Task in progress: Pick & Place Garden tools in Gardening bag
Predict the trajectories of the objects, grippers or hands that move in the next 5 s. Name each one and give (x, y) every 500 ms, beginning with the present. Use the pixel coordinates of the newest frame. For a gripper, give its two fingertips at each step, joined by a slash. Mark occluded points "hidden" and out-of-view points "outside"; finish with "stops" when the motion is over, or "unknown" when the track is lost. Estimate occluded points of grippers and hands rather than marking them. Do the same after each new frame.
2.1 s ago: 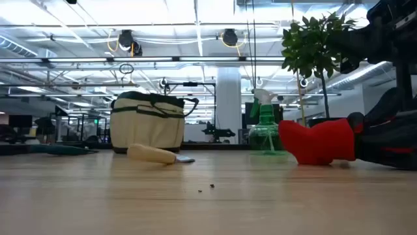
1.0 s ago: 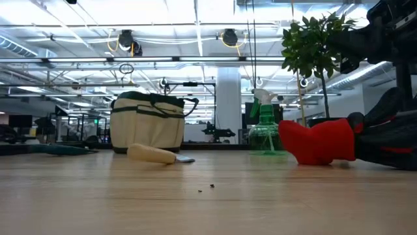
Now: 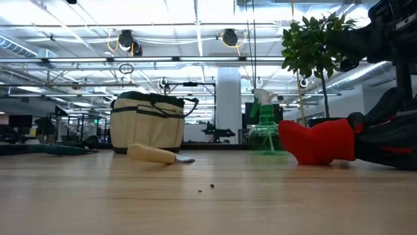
green spray bottle: (267, 127) (267, 127) (267, 127) (267, 127) (267, 127) (267, 127) (267, 127) (267, 127) (268, 127) (251, 107) (211, 31)
robot's right gripper: (328, 50)/(328, 50) (324, 35)/(324, 35) (332, 2)/(332, 2) (308, 5)/(306, 9) (254, 9)/(256, 17) (251, 53)/(258, 58) (252, 82)/(262, 84) (254, 95)/(262, 95) (257, 95)/(259, 96) (240, 74)/(242, 75) outside/(226, 2)

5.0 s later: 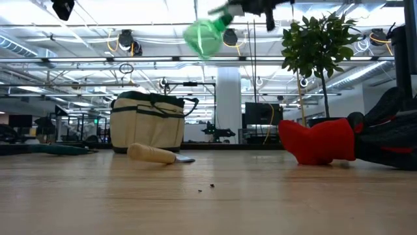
green spray bottle: (211, 31) (187, 21) (173, 52) (168, 82) (168, 99) (170, 106) (170, 106) (169, 111) (168, 117) hidden hidden
robot's right gripper: outside/(226, 2) outside (176, 26)/(178, 28) (169, 60)/(171, 61) (173, 67)/(175, 68) (171, 76)/(173, 77) (171, 77)/(174, 78) (171, 77)/(174, 78) (168, 88)/(172, 90) (168, 82)/(176, 83) (186, 45)/(189, 47)

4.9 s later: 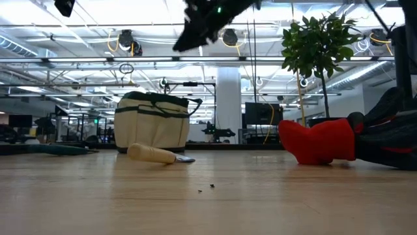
red and black glove: (358, 137) (358, 137) (358, 137) (358, 137) (358, 137) (357, 137) (349, 135) (340, 133) (266, 69) (194, 6) (194, 9)
robot's left gripper: outside outside (86, 12)/(84, 9) (85, 13)/(83, 11) (85, 13)/(83, 10) (85, 13)/(83, 11) (85, 13)/(83, 11) (85, 13)/(83, 10) (90, 2)/outside outside (156, 11)/(156, 7)
robot's right gripper: (176, 49)/(180, 51) (218, 30)/(214, 34) outside/(231, 10) (278, 47)/(270, 58) (314, 84)/(310, 88) (321, 134)/(319, 133) (314, 150)/(314, 150) (303, 144)/(304, 144) (217, 40)/(217, 40) outside outside

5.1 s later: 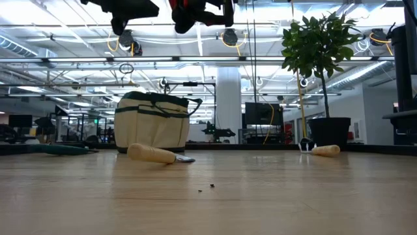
red and black glove: (194, 9) (195, 13) (195, 16) (195, 10) (193, 8) (185, 19) (168, 48) (164, 39) (156, 17) (145, 7) (141, 4)
robot's left gripper: (159, 15)/(159, 12) (170, 15)/(170, 10) (170, 19)/outside (183, 13)/outside (187, 11)/outside (180, 27)/(180, 21) (160, 44)/(162, 40) (156, 40)/(157, 36) (152, 29)/(152, 23) (144, 16)/(145, 10) (140, 9)/(142, 4)
robot's right gripper: outside outside outside outside outside outside/(187, 7) (190, 17)/(194, 29) (191, 21)/(195, 31) (192, 24)/(195, 31) outside outside

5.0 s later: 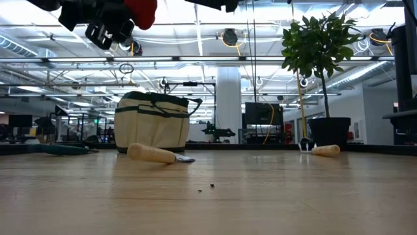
red and black glove: (141, 4) (149, 1) (158, 1) (162, 2) (163, 3) (164, 6) (165, 9) (171, 16) (155, 29) (144, 54) (144, 62)
robot's left gripper: (140, 9)/(142, 4) outside outside (161, 5)/(162, 1) (161, 7)/(162, 2) (159, 16)/outside (155, 29)/(150, 2) (148, 41)/(143, 18) (138, 27)/(131, 5) (129, 14)/outside (129, 14)/outside
robot's right gripper: outside (164, 1)/outside outside (157, 0)/(164, 3) (160, 5)/(162, 6) (163, 14)/(164, 15) (162, 16)/(163, 18) (170, 24)/(171, 26) (144, 44)/(145, 46) (142, 78)/(144, 79) (143, 81)/(146, 84)

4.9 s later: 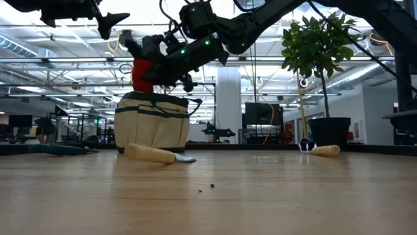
red and black glove: (145, 62) (142, 66) (135, 78) (132, 91) hidden hidden hidden hidden hidden hidden hidden
robot's left gripper: (129, 14)/outside (129, 14)/outside (129, 14)/outside (129, 14)/outside (128, 13)/outside (121, 6)/outside (119, 6)/outside (124, 8)/outside stops
robot's right gripper: (143, 81)/(146, 83) (141, 80)/(147, 85) (140, 83)/(151, 90) (145, 85)/(156, 91) (145, 83)/(155, 88) (153, 50)/(159, 54) (181, 48)/(181, 48) (241, 63)/(242, 63) (301, 77)/(301, 77) (319, 113)/(318, 113) (326, 126)/(311, 124)

